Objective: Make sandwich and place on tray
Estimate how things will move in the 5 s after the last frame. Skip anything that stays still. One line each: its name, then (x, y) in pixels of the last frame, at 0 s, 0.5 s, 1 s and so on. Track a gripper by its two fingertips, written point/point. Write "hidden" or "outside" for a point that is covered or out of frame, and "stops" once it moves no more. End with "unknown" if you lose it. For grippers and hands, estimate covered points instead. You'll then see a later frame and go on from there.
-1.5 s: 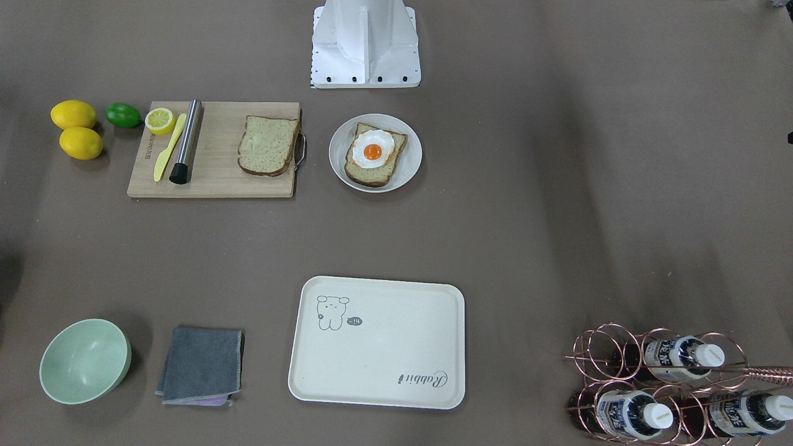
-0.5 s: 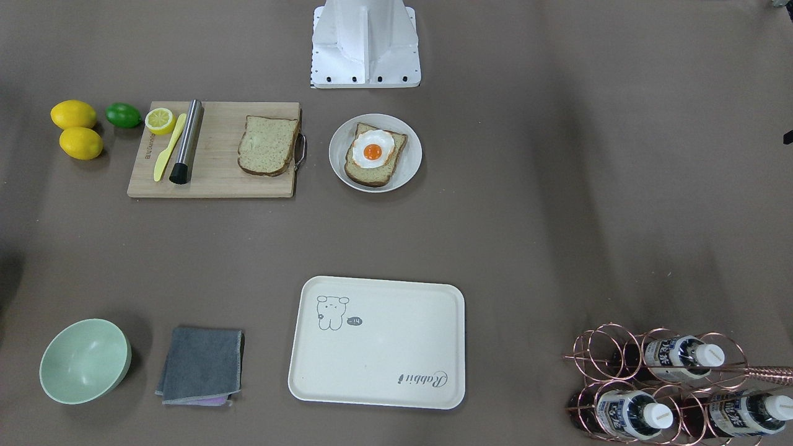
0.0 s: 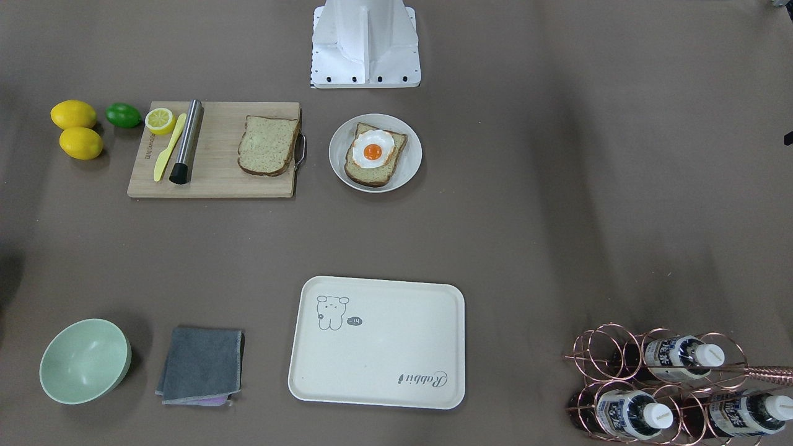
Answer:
robot's left gripper: outside/(783, 140) outside/(785, 142) outside outside outside (760, 207)/(710, 187) (664, 210)/(617, 191) (561, 200)/(516, 182) (524, 199)/(480, 181) (516, 198)/(471, 179) (511, 196)/(467, 178)
robot's right gripper: outside outside outside outside outside outside (125, 178)/(71, 185) (211, 172)/(166, 173) (239, 155)/(202, 155) (254, 147)/(222, 147) (256, 146)/(231, 146)

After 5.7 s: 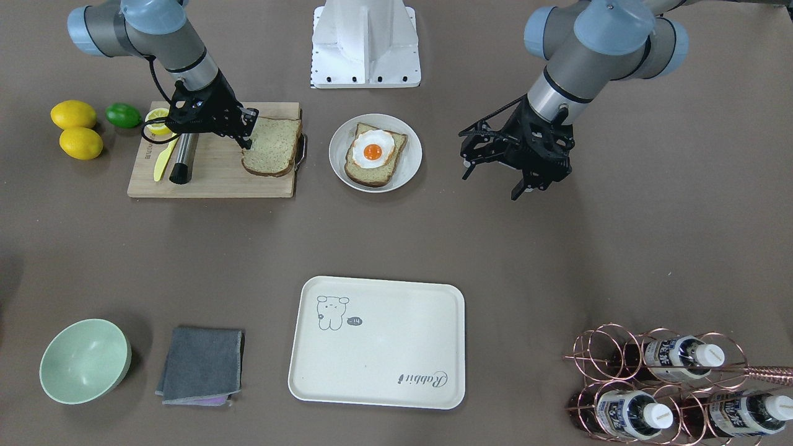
plain bread slice: (271, 146) (276, 150) (299, 148) (338, 138) (374, 129) (377, 136) (378, 141) (377, 145) stops
robot's left gripper: (511, 196)/(466, 178) (510, 196)/(466, 177) (510, 196)/(466, 177) (508, 195)/(464, 176) (508, 194)/(463, 175) (507, 194)/(463, 175) (507, 194)/(463, 175) (506, 194)/(461, 175) (504, 195)/(460, 175) (493, 188)/(449, 169) (477, 179)/(434, 162)
robot's right gripper: (248, 147)/(246, 147) (244, 150)/(242, 150) (274, 145)/(273, 145) (316, 133)/(314, 133) (354, 124)/(352, 124) (357, 130)/(356, 130) (357, 138)/(356, 138) (356, 145)/(355, 145) (357, 148)/(344, 150) (324, 167)/(286, 169) (204, 204)/(159, 205)

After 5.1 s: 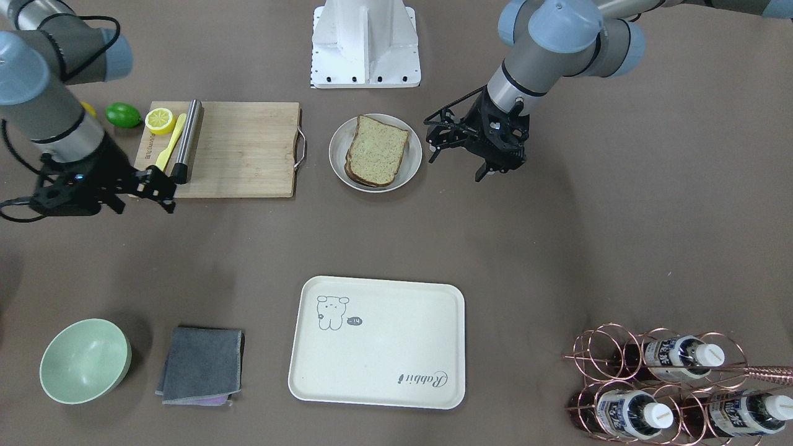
plain bread slice: (377, 151) (377, 151) (377, 151) (377, 151) (377, 151) (376, 151) (375, 151) (375, 151) (372, 156) (372, 172) (382, 217)
round white plate: (375, 152) (375, 152) (375, 152) (375, 152) (375, 152) (375, 152) (375, 152) (375, 152) (372, 158) (372, 174) (381, 217)
bread slice with brown crust: (374, 155) (374, 155) (374, 155) (374, 155) (374, 155) (374, 155) (374, 155) (374, 155) (371, 159) (371, 175) (381, 219)
robot's left gripper: (474, 178)/(432, 161) (465, 172)/(424, 156) (460, 165)/(421, 151) (447, 171)/(415, 159) (430, 168)/(417, 163) (424, 164)/(411, 158) (420, 161)/(409, 156) (419, 162)/(411, 159) (413, 162)/(412, 162) (420, 178)/(419, 178) (436, 224)/(435, 224)
robot's right gripper: (171, 209)/(124, 210) outside outside outside stops

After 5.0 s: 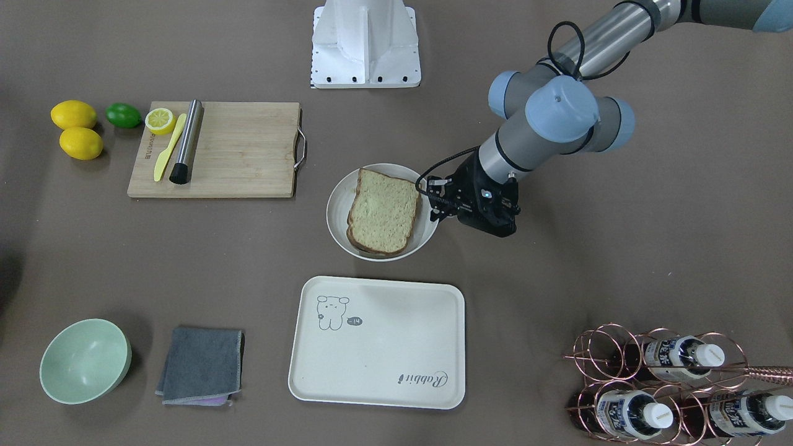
plain bread slice: (383, 212) (376, 279) (372, 319) (372, 334) (371, 349) stops
round white plate: (382, 212) (376, 275) (372, 313) (372, 326) (371, 338) stops
bread slice with brown crust: (382, 214) (376, 279) (372, 318) (371, 331) (370, 344) stops
robot's left gripper: (435, 219)/(434, 218) (436, 279)/(434, 279) (430, 323)/(429, 323) (427, 332)/(426, 331) (441, 335)/(415, 333) (468, 324)/(423, 319) (519, 266)/(475, 258) (626, 211)/(581, 201) (792, 185)/(739, 172) outside outside

